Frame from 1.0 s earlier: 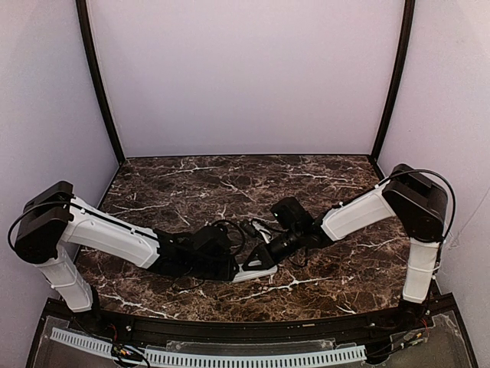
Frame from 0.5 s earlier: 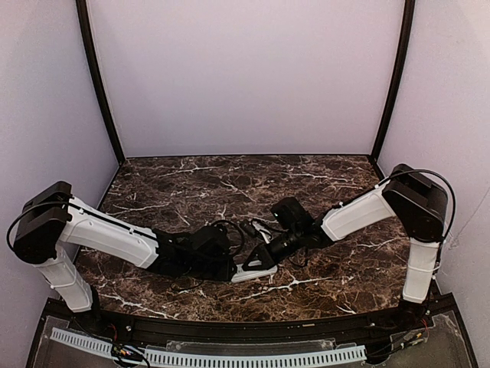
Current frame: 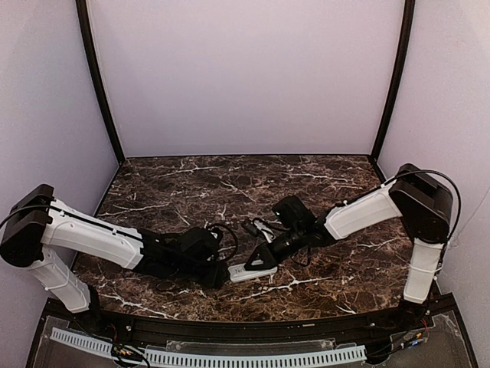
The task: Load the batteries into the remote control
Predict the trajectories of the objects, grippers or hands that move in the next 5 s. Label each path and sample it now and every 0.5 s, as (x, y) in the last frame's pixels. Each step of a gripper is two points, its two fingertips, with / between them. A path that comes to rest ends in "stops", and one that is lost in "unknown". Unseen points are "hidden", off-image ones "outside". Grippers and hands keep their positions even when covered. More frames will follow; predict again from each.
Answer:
white remote control: (253, 270) (253, 270) (253, 270) (253, 270) (251, 266) (258, 220) (260, 213) (260, 215) (259, 216) (262, 217) (263, 236)
robot's left gripper: (210, 269)/(229, 275) (216, 242)/(237, 263) (241, 257)/(249, 279) (242, 266)/(247, 281) (241, 264)/(245, 278) (250, 222)/(252, 238) (255, 217)/(255, 234) (256, 220)/(256, 237) (253, 218)/(254, 237) (217, 190)/(233, 218) (192, 195)/(216, 213)
robot's right gripper: (246, 268)/(248, 267) (264, 223)/(274, 216) (301, 208)/(318, 195) (299, 222)/(314, 209) (299, 223)/(312, 207) (302, 216)/(302, 195) (280, 221)/(272, 198) (265, 216)/(257, 198) (261, 214)/(256, 199) (259, 206)/(262, 197) (256, 236)/(264, 230)

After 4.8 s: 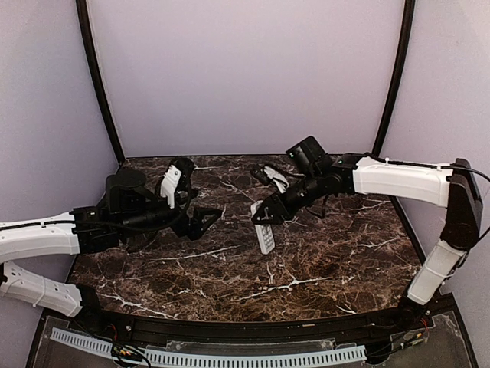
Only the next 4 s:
white remote control: (263, 228) (263, 250) (260, 253) (258, 253) (257, 254) (257, 254) (252, 257) (243, 261) (243, 261)
robot's left gripper: (198, 192)/(221, 212) (189, 204)/(213, 221) (182, 208)/(207, 224) (183, 210)/(208, 226) (186, 208)/(211, 224) (186, 205)/(211, 221) (185, 206)/(211, 221) (187, 208)/(213, 219) (179, 200)/(205, 204)
robot's right gripper: (254, 221)/(262, 215) (252, 245)/(261, 239) (246, 250)/(256, 244) (240, 253)/(254, 243) (264, 240)/(279, 230) (277, 247)/(293, 233) (266, 262)/(280, 245) (253, 270)/(268, 254) (267, 232)/(286, 218)

